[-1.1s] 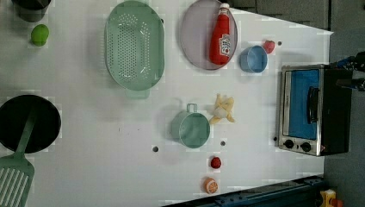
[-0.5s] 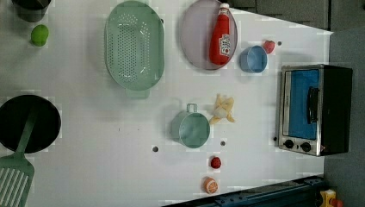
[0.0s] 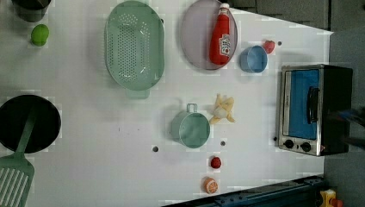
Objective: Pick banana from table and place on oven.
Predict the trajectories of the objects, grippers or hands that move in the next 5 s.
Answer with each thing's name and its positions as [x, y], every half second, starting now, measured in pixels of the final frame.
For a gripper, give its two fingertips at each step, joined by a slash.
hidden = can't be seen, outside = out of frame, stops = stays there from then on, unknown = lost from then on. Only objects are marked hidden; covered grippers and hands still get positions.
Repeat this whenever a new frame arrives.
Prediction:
peeled toy banana: [222, 110] [222, 110] [222, 110] [222, 110] [221, 111] [228, 106] [246, 97] [295, 96] [346, 100] [358, 100] [358, 107]
black robot gripper: [329, 116]/[342, 140] [289, 111]/[303, 132] [250, 106]/[265, 124] [225, 105]/[240, 122] [216, 113]/[228, 124] [220, 108]/[230, 117] [238, 101]/[246, 109] [285, 99]/[295, 109] [339, 101]/[349, 113] [354, 100]/[362, 111] [357, 105]/[363, 116]

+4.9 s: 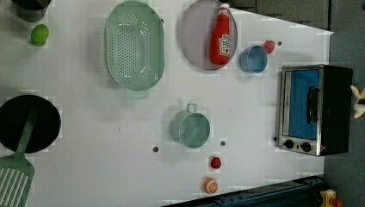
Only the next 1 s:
peeled toy banana: [360, 102] [350, 120] [346, 126]
black robot gripper: [358, 101]/[363, 113] [354, 115]/[361, 126] [351, 108]/[362, 122]

